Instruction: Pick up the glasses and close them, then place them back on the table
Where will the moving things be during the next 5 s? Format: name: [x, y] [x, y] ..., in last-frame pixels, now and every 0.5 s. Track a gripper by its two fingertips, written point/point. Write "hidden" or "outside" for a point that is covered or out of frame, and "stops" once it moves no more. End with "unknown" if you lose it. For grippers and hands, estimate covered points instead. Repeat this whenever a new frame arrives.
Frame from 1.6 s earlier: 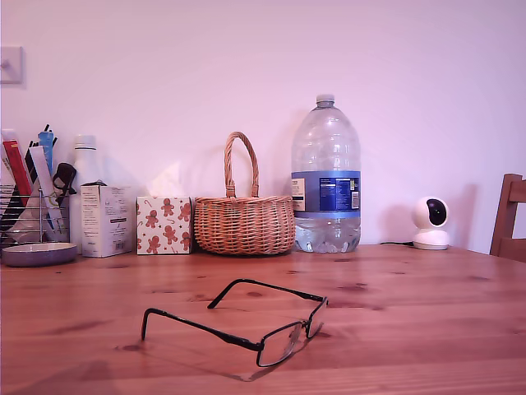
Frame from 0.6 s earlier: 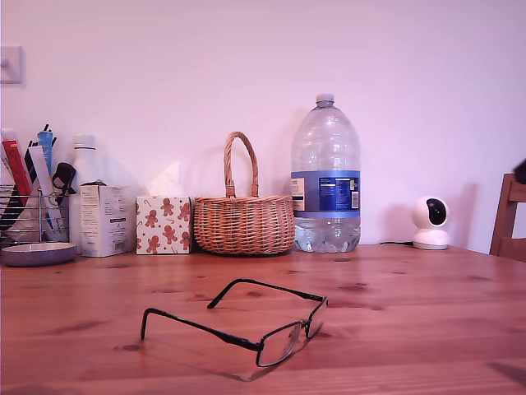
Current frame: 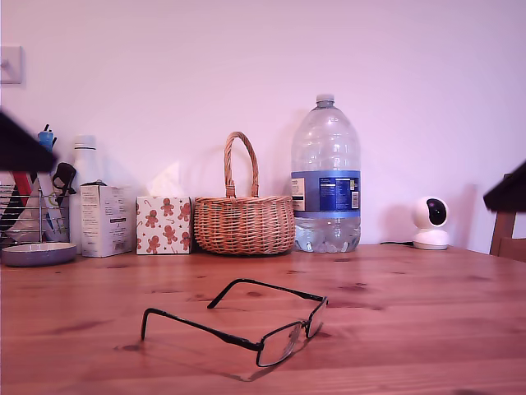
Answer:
black-framed glasses: [245, 323] [245, 323] [245, 323] [245, 323] [245, 323] [245, 323] [248, 323] [254, 321] [265, 313] [263, 308] [277, 277]
robot's left gripper: [44, 167]/[44, 167] [145, 154]/[145, 154] [253, 138]/[266, 127] [280, 213]/[315, 207] [292, 292]/[329, 293] [294, 327]/[331, 332] [300, 339]/[322, 342] [313, 340]/[327, 342] [330, 323]/[331, 324] [311, 333]/[312, 333] [328, 275]/[329, 275]
robot's right gripper: [487, 201]/[488, 202] [490, 215]/[491, 216] [496, 217]/[497, 217] [498, 217]/[498, 217] [501, 218]/[502, 218] [514, 224]/[515, 224] [518, 224]/[518, 225] stops

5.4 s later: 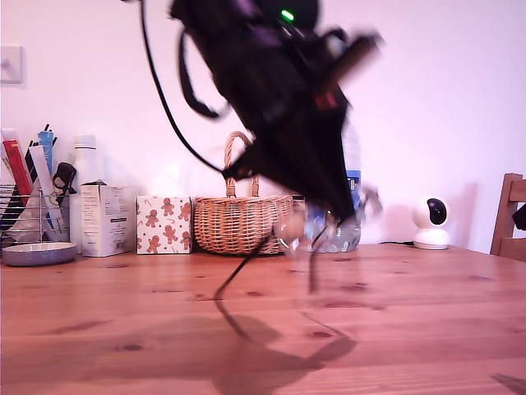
black-framed glasses: [296, 249] [284, 136] [278, 81] [294, 152] [328, 146] [323, 145] [312, 140] [302, 135] [295, 137] stops
robot's left gripper: [345, 224]/[346, 223] [315, 78]/[315, 76] outside [277, 75]/[276, 73] [311, 52]/[310, 50] [310, 52]/[310, 50] [310, 52]/[310, 50] [310, 53]/[309, 51] [305, 57]/[305, 55] stops
robot's right gripper: [518, 224]/[519, 225] [508, 206]/[509, 206] [465, 95]/[465, 96] [425, 107]/[445, 120] [390, 154]/[413, 151] [363, 194]/[383, 187] [314, 177]/[329, 179] [289, 169]/[299, 192] [309, 233]/[324, 224] [291, 286]/[307, 266] [335, 270]/[352, 244]

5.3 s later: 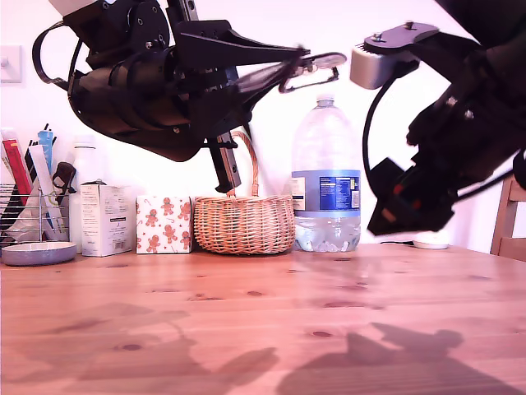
black-framed glasses: [293, 135] [287, 141] [280, 142] [280, 139] [282, 125] [285, 106] [284, 88] [276, 132] [272, 164] [274, 169] [278, 174]
robot's left gripper: [306, 56]/[305, 54] [299, 61]/[299, 59] [292, 64]/[292, 62] [291, 64]/[291, 62] [290, 64]/[290, 62] [292, 63]/[292, 61] [287, 66]/[286, 65] [277, 102]/[276, 100] [280, 153]/[280, 151] [283, 153]/[283, 152] [289, 154]/[289, 152]
robot's right gripper: [370, 231]/[391, 210] [359, 218]/[380, 211] [291, 225]/[308, 225] [281, 283]/[301, 269] [308, 251]/[330, 235] [300, 209]/[325, 198] [319, 155]/[345, 147] [388, 211]/[399, 207] [390, 159]/[390, 159] [471, 34]/[472, 34] outside

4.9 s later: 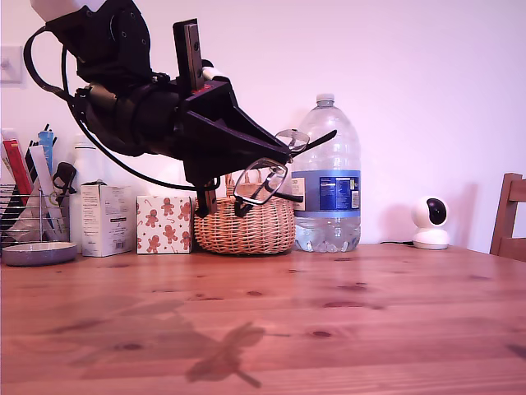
black-framed glasses: [278, 169] [276, 218] [275, 267] [274, 316] [269, 324] [259, 318] [260, 314] [267, 314] stops
robot's left gripper: [288, 154]/[288, 152] [297, 203]/[297, 201] [288, 279]/[288, 278] [289, 308]/[289, 307] [278, 326]/[296, 306] [273, 314]/[295, 292] [268, 318]/[293, 306] [264, 306]/[290, 300] [257, 309]/[283, 305] [254, 248]/[260, 247] [214, 175]/[214, 175]

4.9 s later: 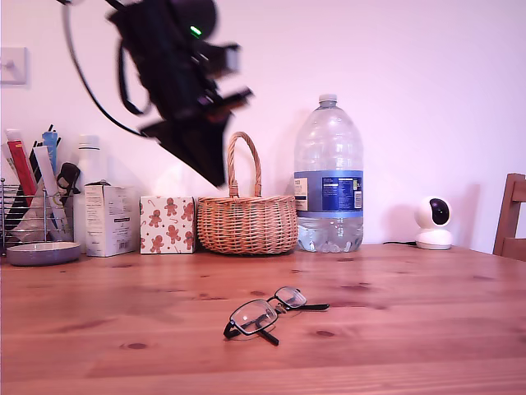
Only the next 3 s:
robot's left gripper: [223, 188]/[223, 188] [160, 132]/[161, 132] [77, 117]/[77, 117] [8, 68]/[8, 68] outside outside outside

